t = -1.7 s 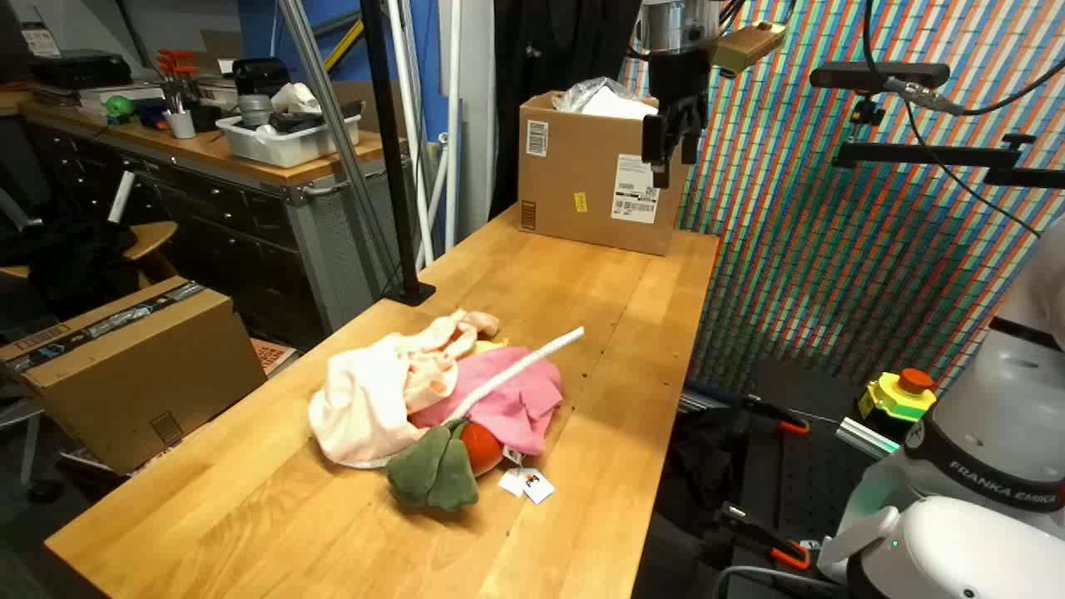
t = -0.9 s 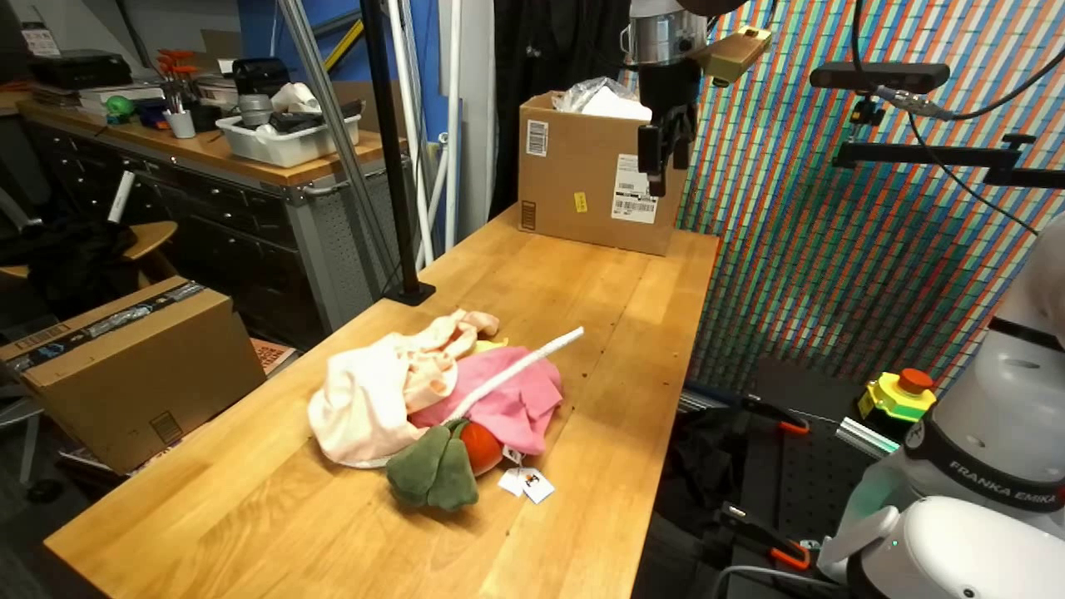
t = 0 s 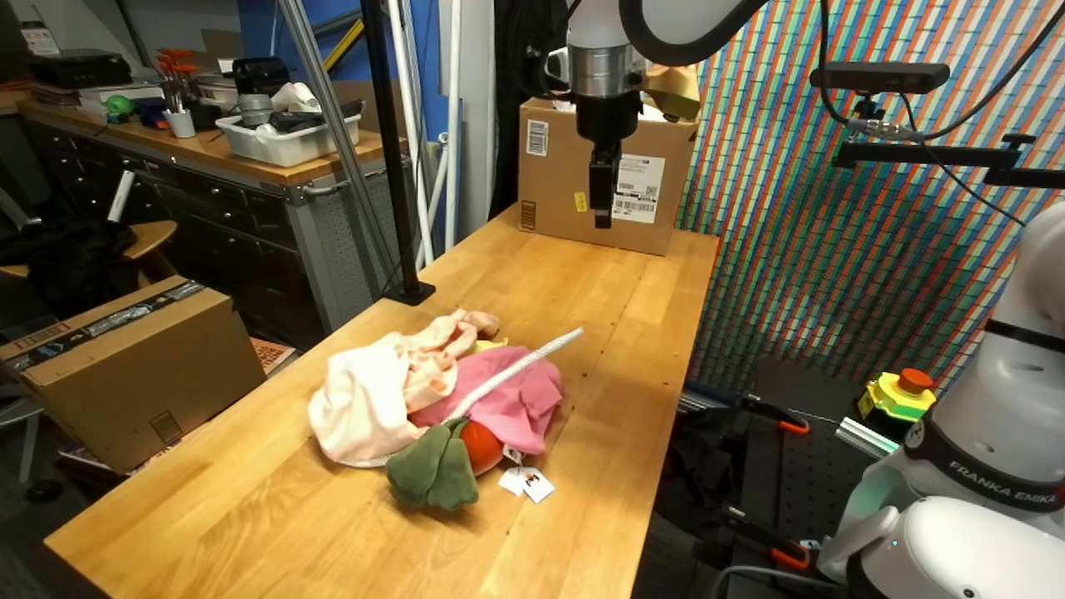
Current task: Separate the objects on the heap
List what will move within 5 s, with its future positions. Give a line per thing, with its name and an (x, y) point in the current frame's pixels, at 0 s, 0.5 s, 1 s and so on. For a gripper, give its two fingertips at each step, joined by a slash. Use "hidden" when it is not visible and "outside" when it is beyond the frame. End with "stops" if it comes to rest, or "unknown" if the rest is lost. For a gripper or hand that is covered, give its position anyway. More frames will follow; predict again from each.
gripper: (609, 191)/(603, 225) (581, 222)/(584, 258) (557, 275)/(569, 313) (560, 306)/(581, 344) (563, 316)/(591, 350) (557, 321)/(588, 356) (551, 317)/(583, 353) (554, 325)/(576, 349) (561, 335)/(565, 340) (556, 331)/(560, 336) (547, 300)/(548, 304)

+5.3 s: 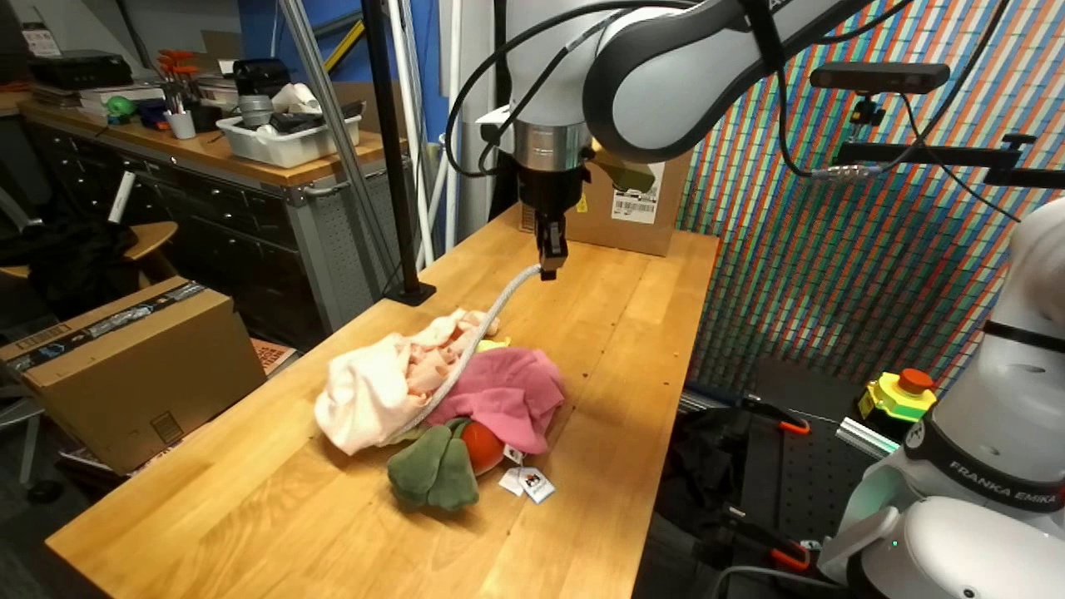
white rope: (456, 371) (469, 310) (493, 265) (518, 228) (546, 201) (568, 193) (607, 183) (631, 184) (629, 195) (626, 206) (621, 228)
peach cloth: (393, 379) (398, 362) (401, 354) (414, 343) (426, 339) stops
gripper: (546, 271)/(547, 276) (565, 218)/(565, 222) (588, 171)/(586, 175) (615, 131)/(611, 134) (640, 102)/(635, 103) (663, 76)/(658, 77) (682, 53)/(677, 53) (697, 38)/(692, 38) (674, 64)/(669, 64) (645, 92)/(640, 92) (648, 133)/(643, 133)

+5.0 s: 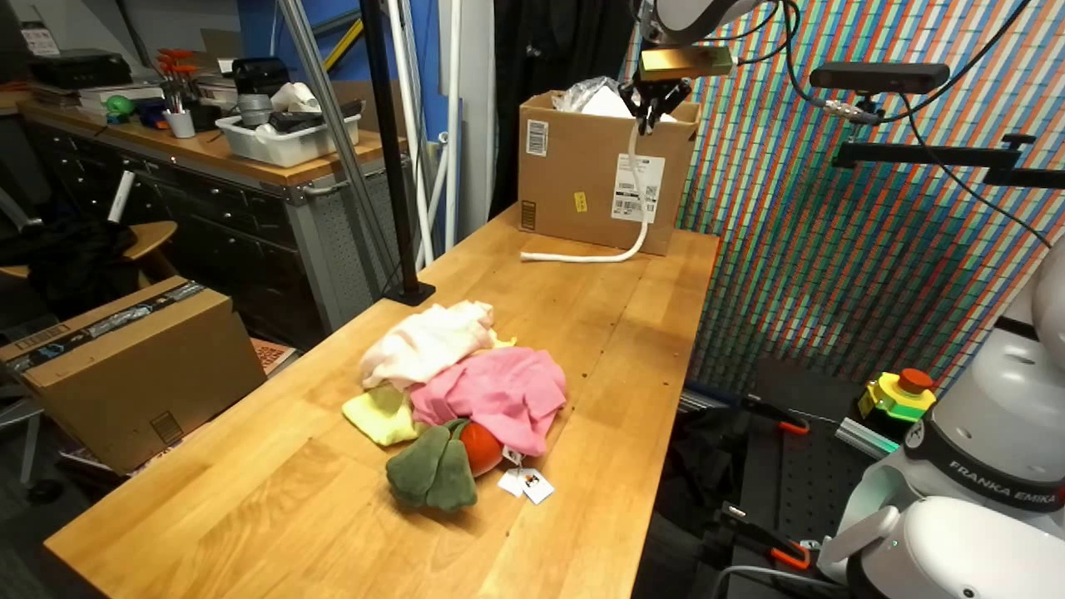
white rope: (621, 228) (615, 242) (601, 250) (595, 252) (590, 254) stops
gripper: (648, 133)/(643, 133) (643, 170)/(639, 170) (621, 201)/(616, 202) (617, 217)/(612, 218) (625, 216)/(602, 220) (625, 204)/(585, 214) (597, 206)/(559, 221) (557, 215)/(527, 240) (517, 227)/(493, 257) (483, 255)/(462, 285) (465, 286)/(455, 316)

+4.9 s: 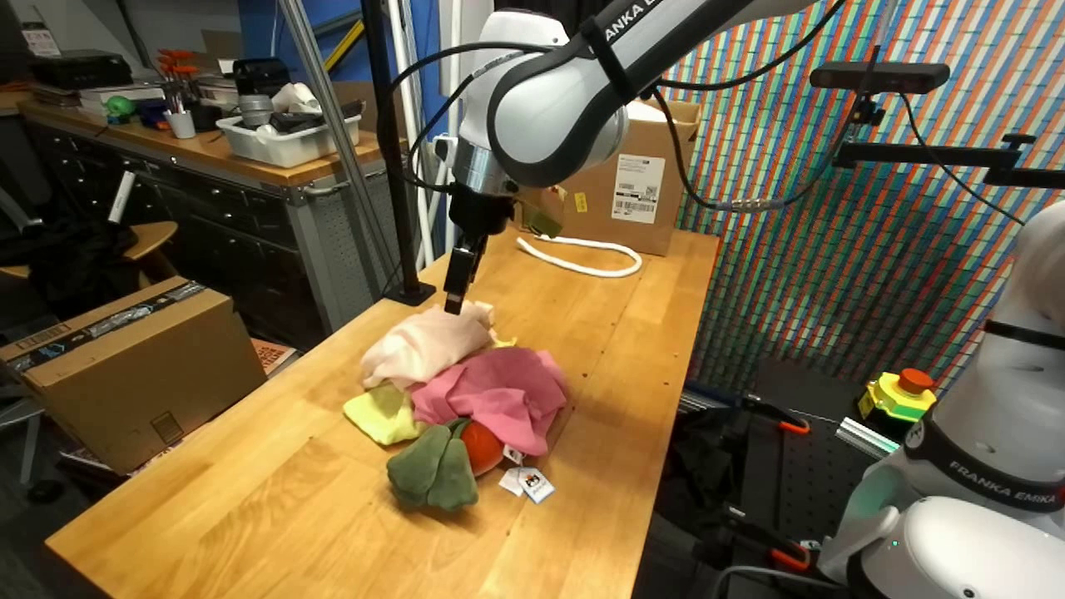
peach cloth: (428, 344) (428, 344) (428, 344) (428, 344) (427, 344) (426, 338) (425, 325) (431, 296) (438, 266) (455, 240) (471, 213)
gripper: (466, 280)/(453, 310) (470, 319)/(473, 351) (468, 326)/(478, 361) (465, 331)/(471, 354) (465, 330)/(466, 333) (454, 308)/(454, 310) (434, 272)/(433, 273) (430, 202)/(429, 203) (437, 118)/(436, 119) (449, 70)/(447, 71) (478, 53)/(476, 53)

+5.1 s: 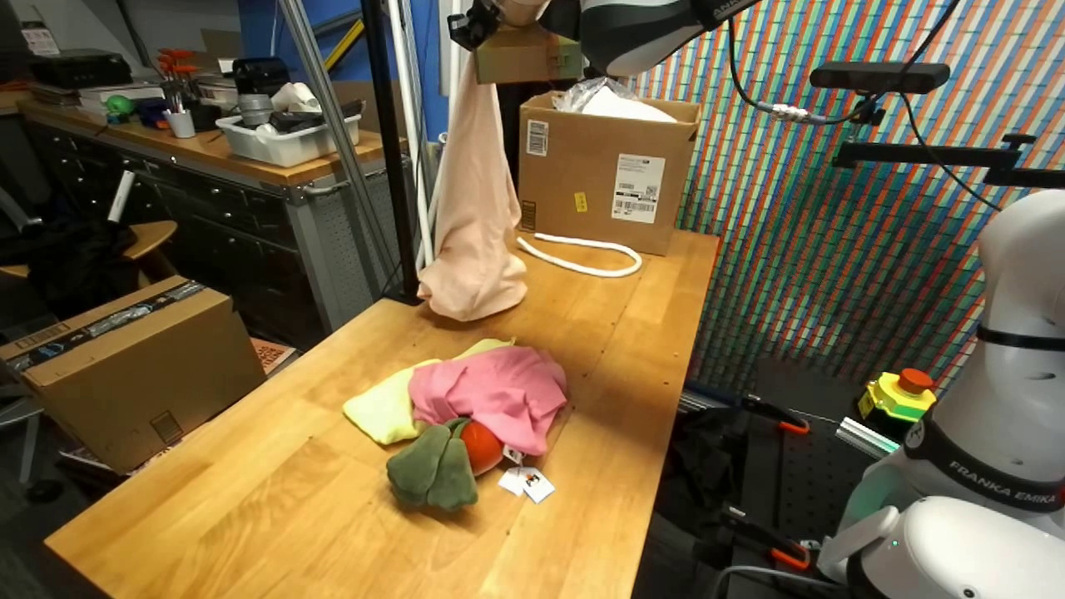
peach cloth: (474, 211) (493, 208) (494, 231) (496, 249) (498, 266) (495, 277) (491, 282) stops
gripper: (483, 52)/(481, 52) (505, 53)/(503, 54) (494, 103)/(492, 103) (508, 150)/(506, 150) (523, 186)/(521, 186) (516, 216)/(514, 216) (508, 238)/(506, 238) (508, 250)/(501, 251) (520, 247)/(489, 249) (532, 248)/(490, 253) (560, 271)/(521, 284)

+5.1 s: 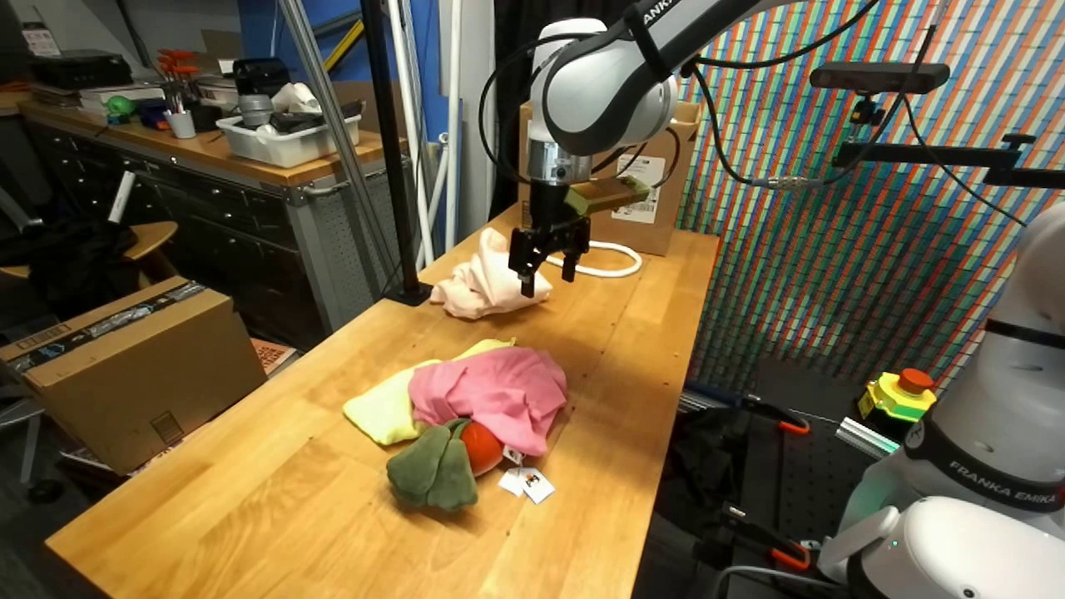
gripper: (566, 279)/(529, 294) (566, 308)/(540, 331) (542, 332)/(525, 362) (521, 343)/(512, 376) (505, 353)/(503, 390) (506, 363)/(508, 401) (508, 377)/(509, 396) (504, 378)/(504, 382) (489, 350)/(488, 354) (490, 301)/(487, 305) (510, 285)/(507, 288)

